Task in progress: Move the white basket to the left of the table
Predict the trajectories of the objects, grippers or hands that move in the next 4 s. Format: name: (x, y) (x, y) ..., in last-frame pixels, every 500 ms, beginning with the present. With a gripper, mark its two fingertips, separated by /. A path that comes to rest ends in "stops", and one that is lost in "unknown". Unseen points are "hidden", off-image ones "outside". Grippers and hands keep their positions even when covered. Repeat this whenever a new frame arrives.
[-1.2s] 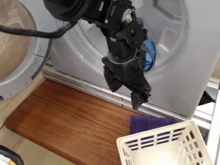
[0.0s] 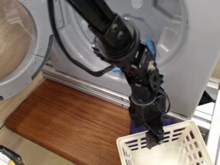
white plastic basket: (165, 154) (165, 152) (164, 148) (126, 135) (91, 113) (73, 94) (66, 98) (62, 107) (58, 117)
black robot gripper: (135, 126)/(150, 148) (146, 142)/(148, 145) (140, 142)/(143, 145) (100, 135)/(104, 137) (69, 116)/(72, 119) (52, 99)/(56, 101) (44, 103)/(54, 104) (37, 112)/(57, 110) (31, 120)/(59, 117)

